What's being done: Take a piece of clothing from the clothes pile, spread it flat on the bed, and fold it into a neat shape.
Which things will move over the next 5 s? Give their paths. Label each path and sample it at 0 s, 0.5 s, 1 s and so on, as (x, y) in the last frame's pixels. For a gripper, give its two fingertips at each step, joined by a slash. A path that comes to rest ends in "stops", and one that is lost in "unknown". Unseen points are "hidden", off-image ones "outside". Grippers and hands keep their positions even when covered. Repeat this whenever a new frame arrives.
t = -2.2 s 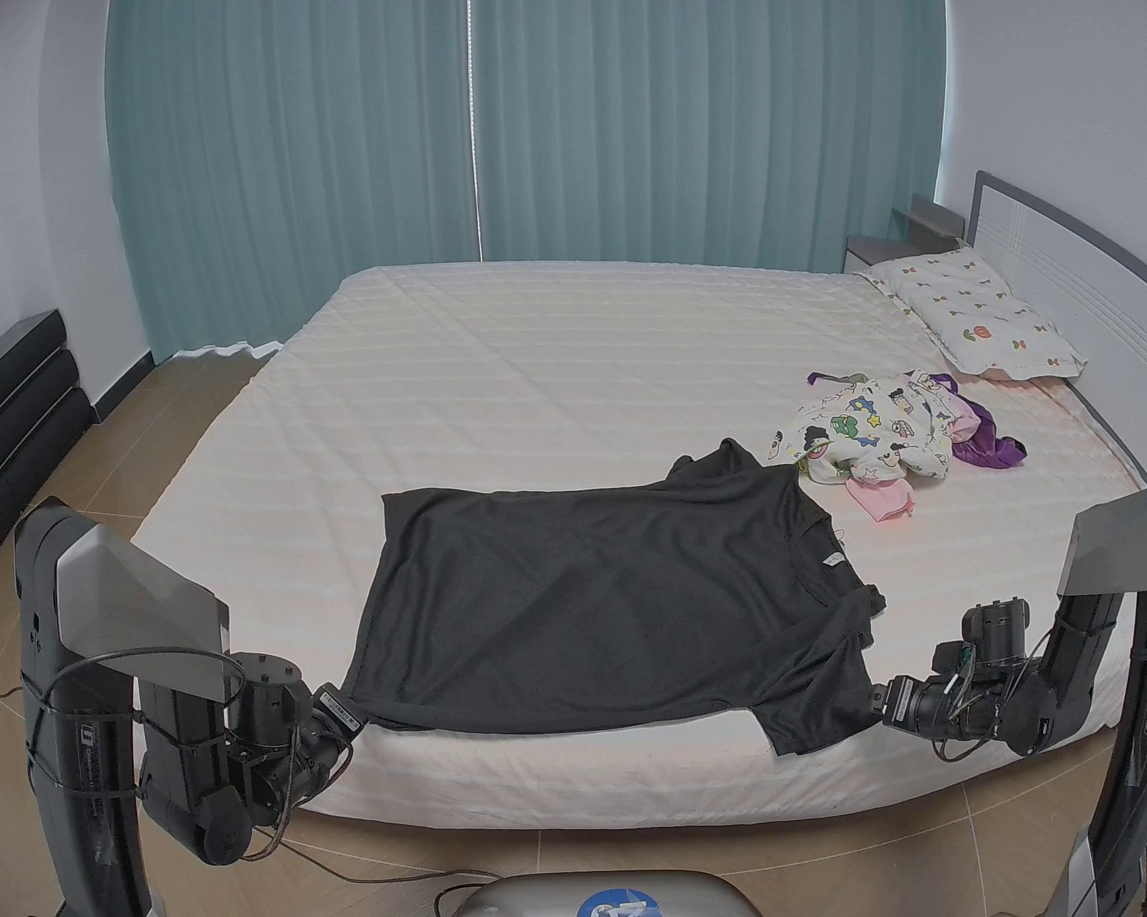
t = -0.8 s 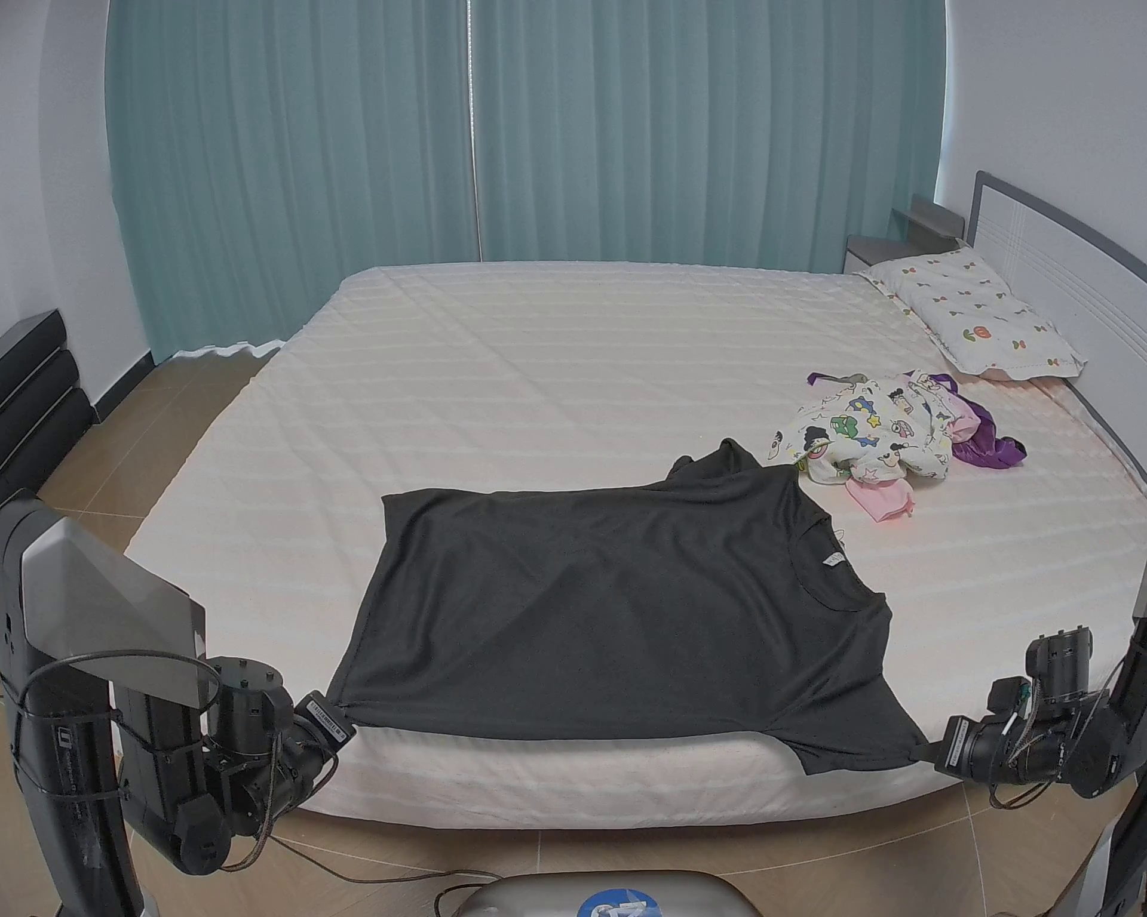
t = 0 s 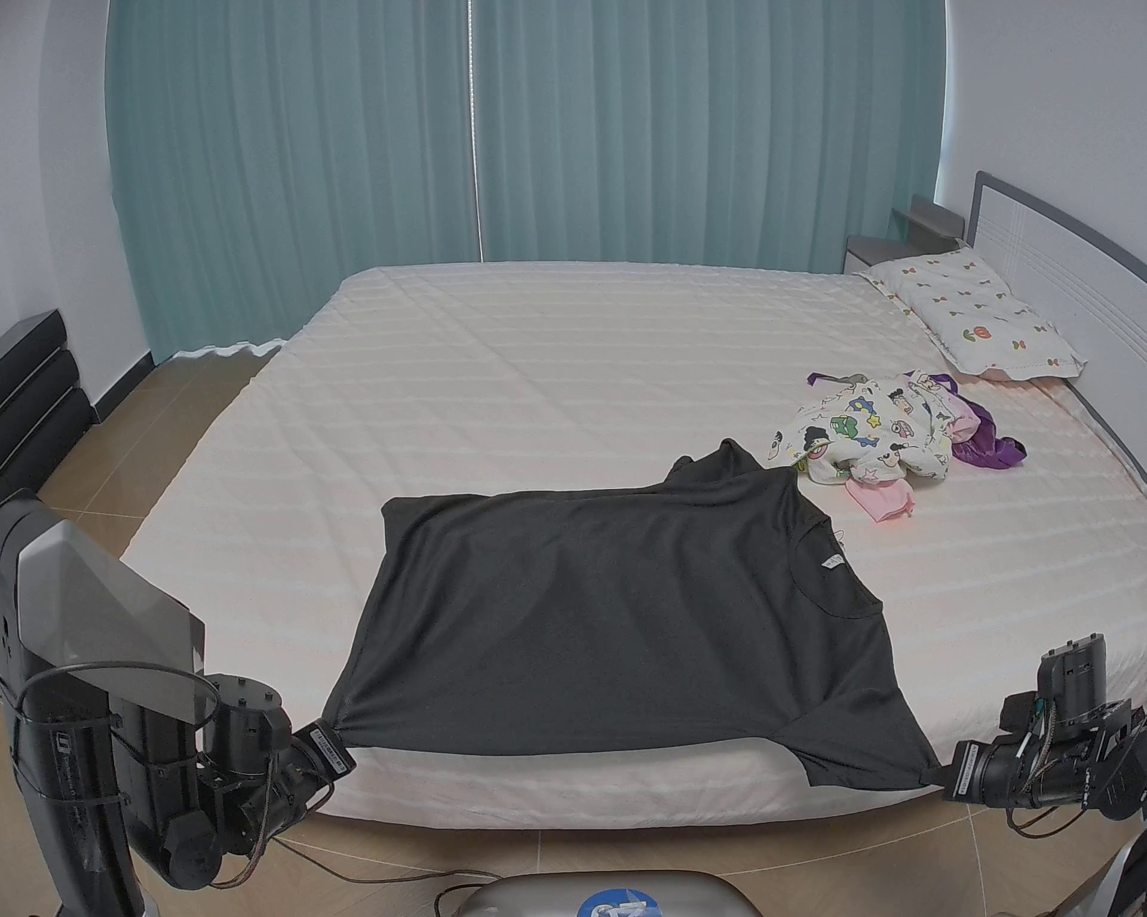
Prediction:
robot's left gripper: (332, 740)/(335, 738) (340, 767)/(344, 766) (330, 791)/(334, 790) (331, 785)/(335, 784) (322, 730)/(326, 729) (327, 649)/(332, 647) (317, 620)/(321, 618) (322, 636)/(326, 634) (335, 639)/(339, 637) (356, 632)/(359, 630) (364, 632)/(367, 630)
robot's right gripper: (928, 777)/(931, 778) (942, 783)/(946, 784) (945, 784)/(949, 784) (947, 780)/(951, 781) (946, 709)/(949, 709) (943, 597)/(946, 599) (936, 583)/(939, 585) (932, 571)/(935, 573) (909, 573)/(912, 575) (884, 540)/(887, 542) (871, 543)/(873, 546)

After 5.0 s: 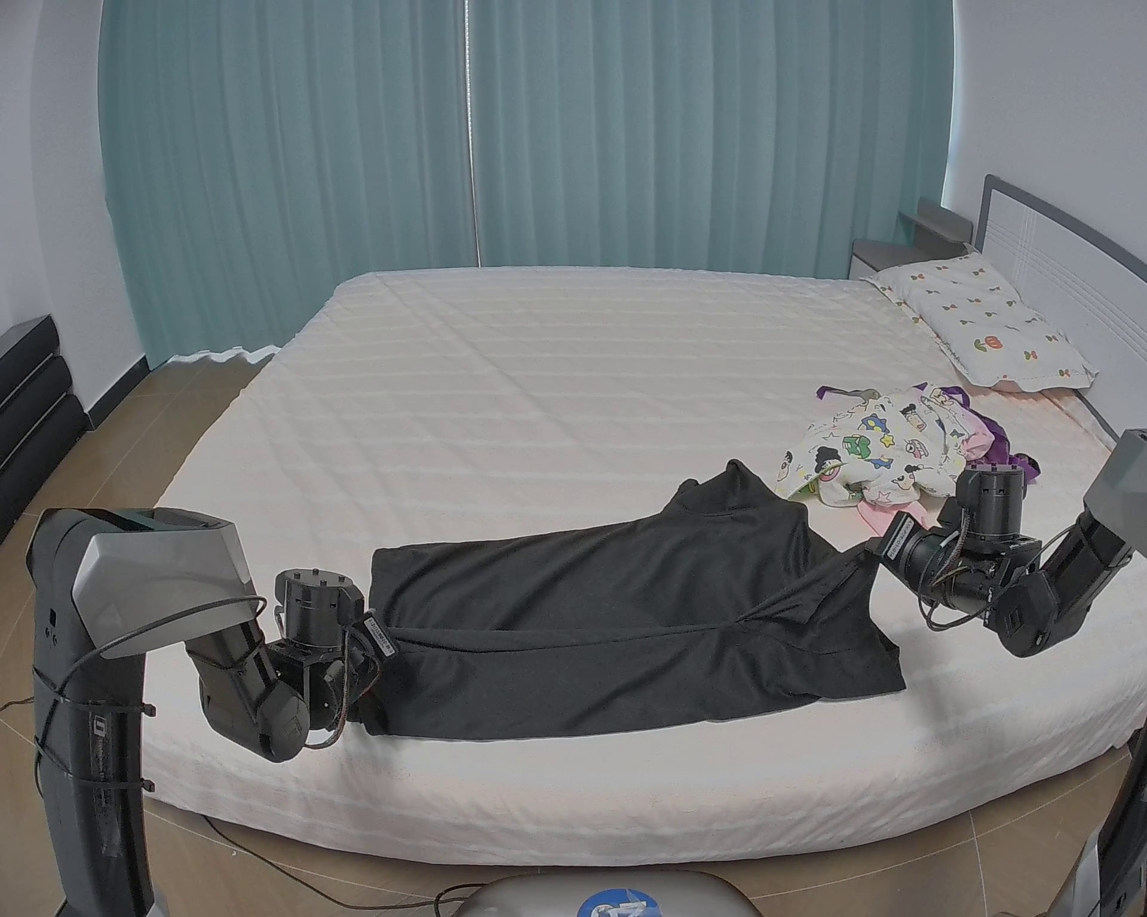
black T-shirt: (638, 620) (636, 620) (633, 622) (636, 623) (636, 638) stops
robot's left gripper: (364, 632)/(367, 630) (331, 660)/(393, 621) (305, 682)/(367, 639) (313, 704)/(376, 660) (320, 710)/(382, 666) (325, 713)/(385, 667) stops
robot's right gripper: (871, 543)/(873, 546) (872, 591)/(875, 593) (882, 640)/(889, 645) (854, 607)/(908, 650) (854, 612)/(907, 654) (847, 625)/(897, 664) (843, 628)/(887, 667) (838, 631)/(879, 668) (869, 642)/(872, 644) (877, 615)/(879, 618) (876, 601)/(881, 611)

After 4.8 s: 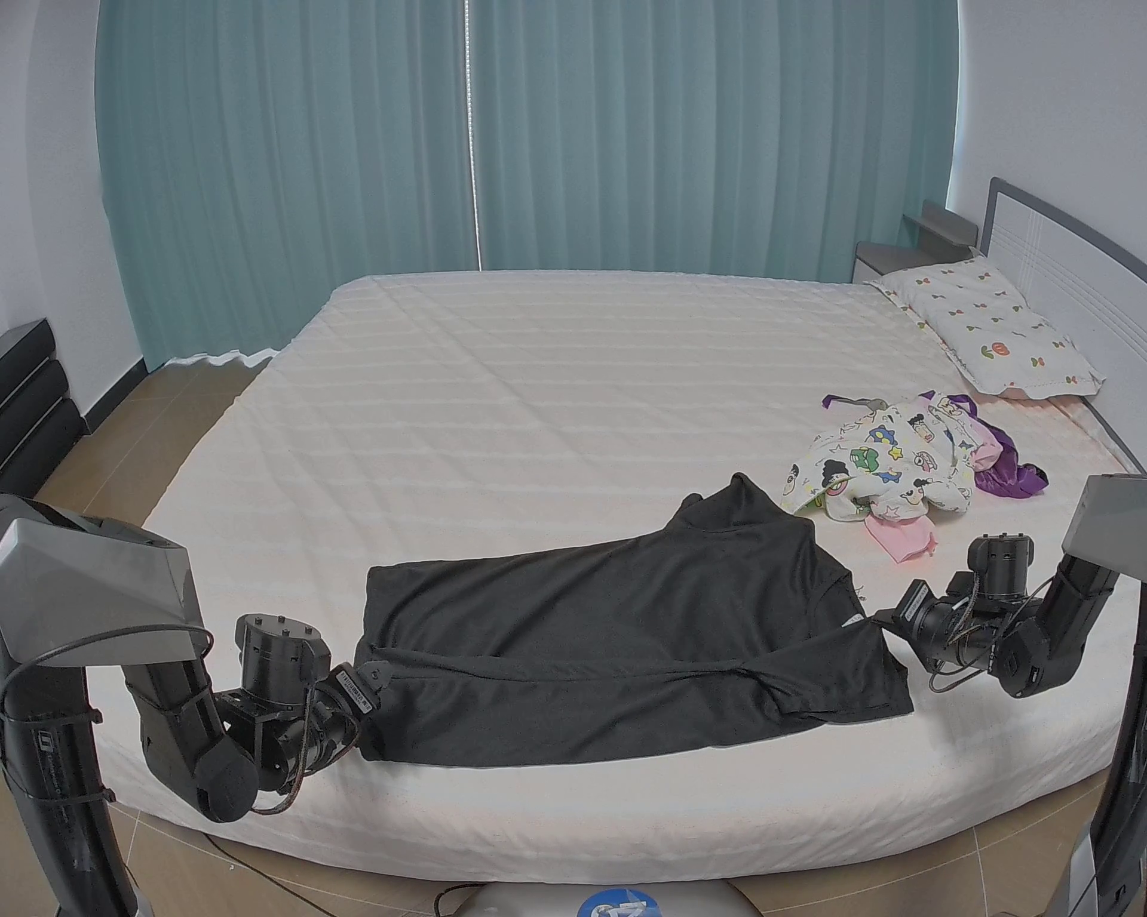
black T-shirt: (634, 645) (634, 645) (634, 632) (633, 622) stops
robot's left gripper: (328, 715)/(389, 669) (329, 716)/(387, 668) (342, 720)/(397, 669) (365, 724)/(417, 671) (364, 718)/(416, 665) (374, 698)/(377, 695) (368, 698)/(370, 695) (367, 697)/(370, 694) (367, 696)/(370, 693) (358, 692)/(361, 689) (342, 700)/(345, 697)
robot's right gripper: (879, 610)/(881, 613) (862, 584)/(894, 635) (875, 594)/(909, 647) (868, 581)/(905, 633) (862, 600)/(906, 654) (860, 652)/(903, 706) (852, 645)/(891, 702) (838, 631)/(875, 689) (856, 656)/(858, 660) (873, 663)/(875, 667) (887, 681)/(890, 684)

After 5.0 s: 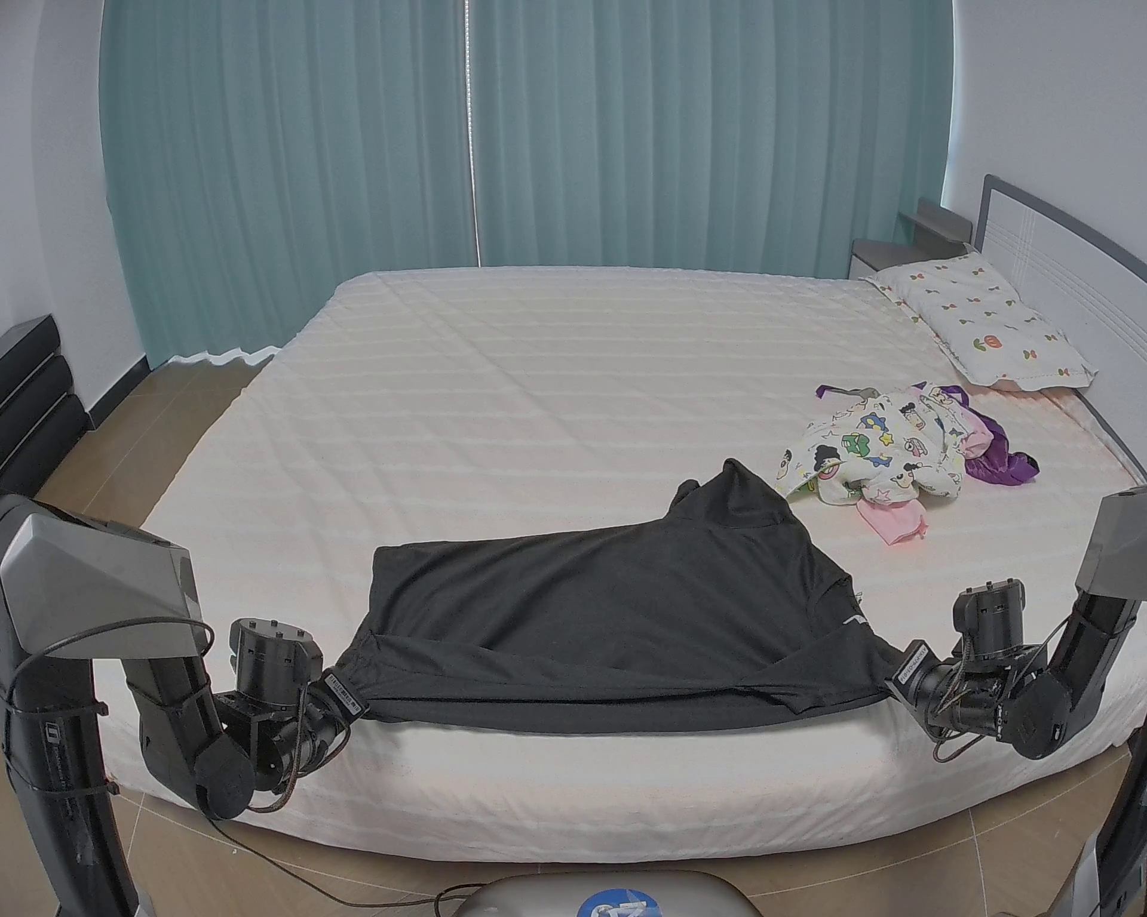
robot's left gripper: (342, 700)/(345, 697) (324, 730)/(367, 696) (287, 680)/(346, 630) (337, 645)/(401, 610) (340, 644)/(406, 629) (350, 651)/(414, 638) (354, 651)/(418, 641) (359, 662)/(416, 653) (379, 662)/(383, 661) (375, 627)/(379, 626) (365, 618)/(369, 616)
robot's right gripper: (887, 681)/(890, 684) (861, 672)/(902, 715) (887, 626)/(929, 682) (883, 631)/(926, 686) (873, 648)/(918, 700) (869, 655)/(915, 706) (865, 657)/(912, 708) (865, 657)/(912, 708) (866, 656)/(912, 707) (869, 624)/(915, 676) (862, 621)/(912, 654)

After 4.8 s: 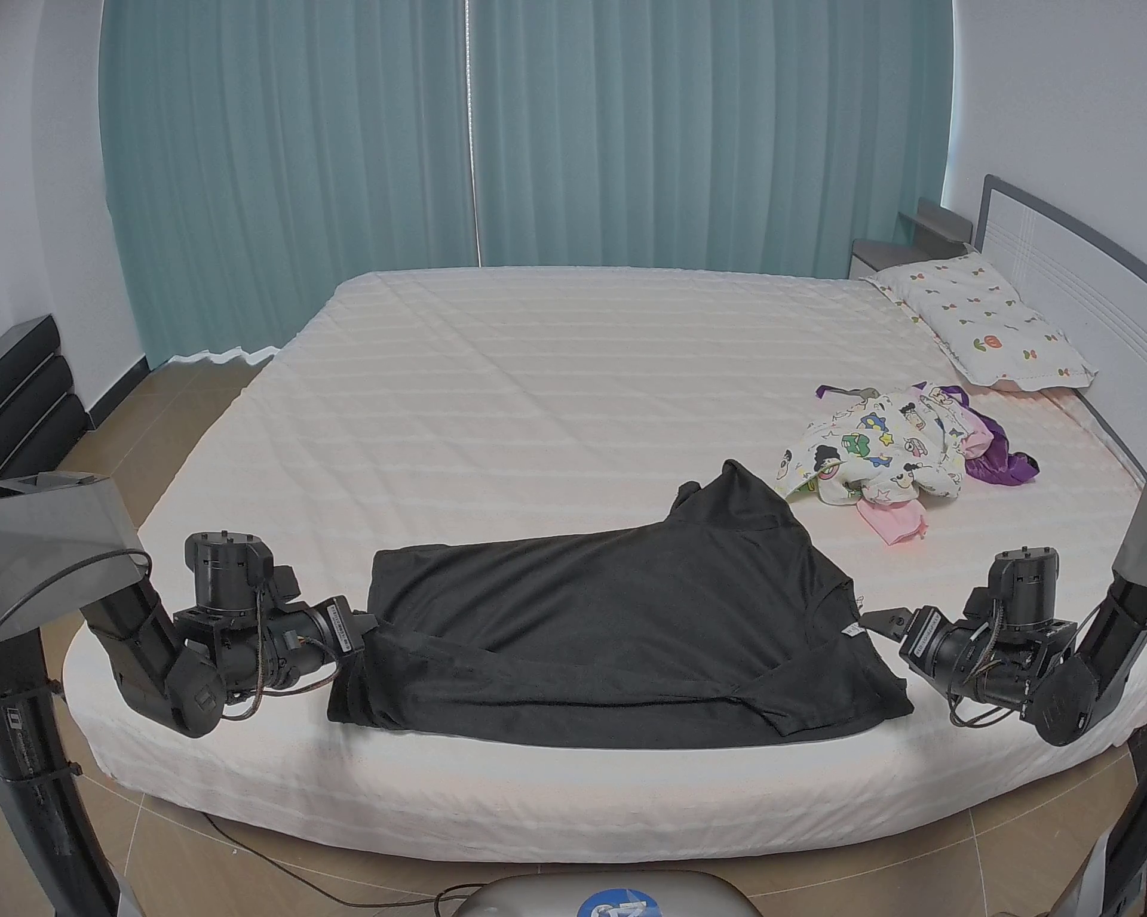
robot's left gripper: (370, 625)/(373, 623) (364, 612)/(368, 610) (362, 616)/(366, 613) (358, 618)/(361, 615) (357, 619)/(361, 616) (355, 619)/(358, 617) (350, 626)/(353, 624) (342, 637)/(345, 635) (349, 647)/(353, 645) stops
robot's right gripper: (864, 616)/(911, 659) (849, 632)/(901, 656) (814, 618)/(864, 639) (797, 624)/(847, 642) (804, 632)/(851, 649) (841, 636)/(844, 637) (854, 608)/(857, 610) (852, 600)/(855, 601) (836, 605)/(838, 606) stops

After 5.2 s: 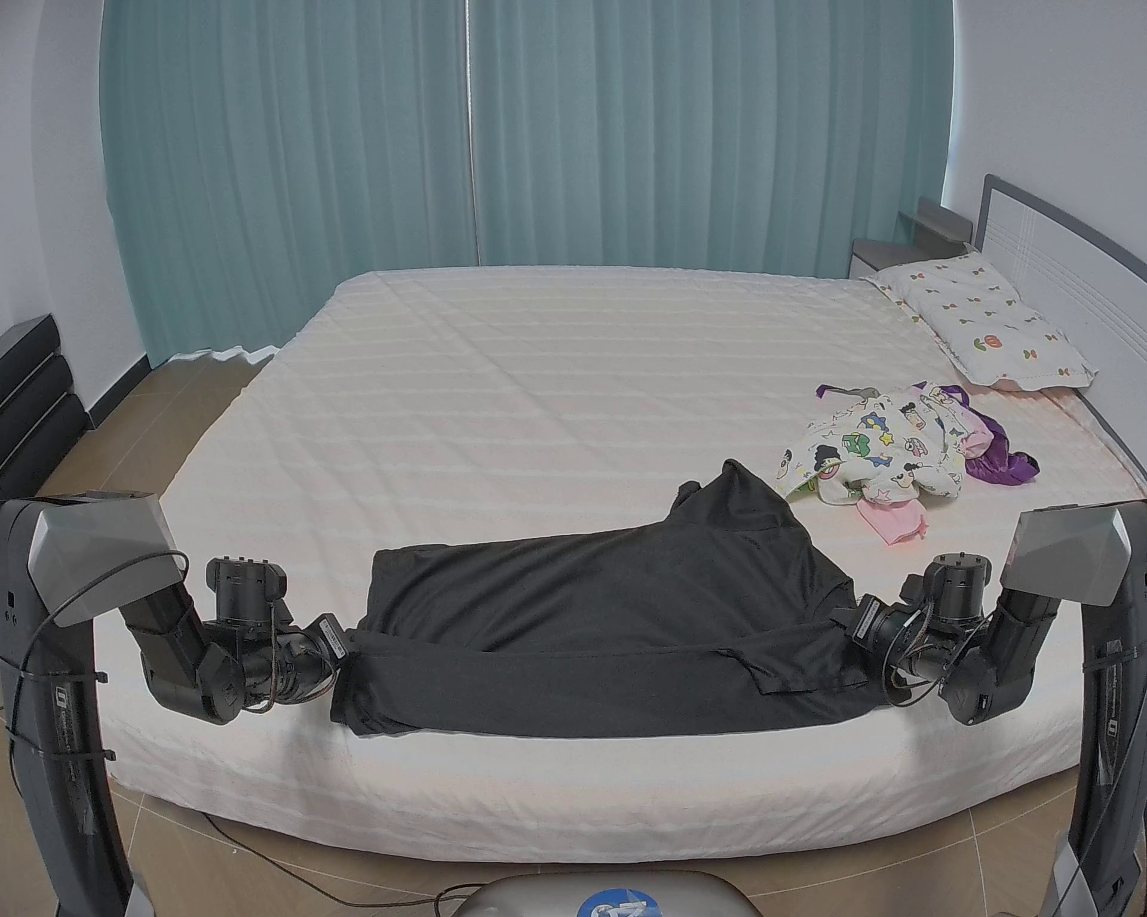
black T-shirt: (624, 627) (624, 627) (625, 634) (625, 640) stops
robot's left gripper: (353, 651)/(356, 649) (334, 674)/(386, 634) (318, 655)/(369, 613) (317, 655)/(368, 614) (319, 646)/(369, 605) (324, 593)/(376, 550) (358, 569)/(411, 533) (377, 575)/(415, 551) (375, 553)/(379, 551) stops
robot's right gripper: (838, 609)/(841, 611) (819, 592)/(862, 622) (863, 546)/(898, 588) (862, 547)/(898, 589) (859, 548)/(894, 590) (850, 551)/(887, 592) (841, 554)/(878, 594) (831, 554)/(869, 593) (812, 523)/(855, 563) (771, 480)/(824, 512) (765, 495)/(818, 522)

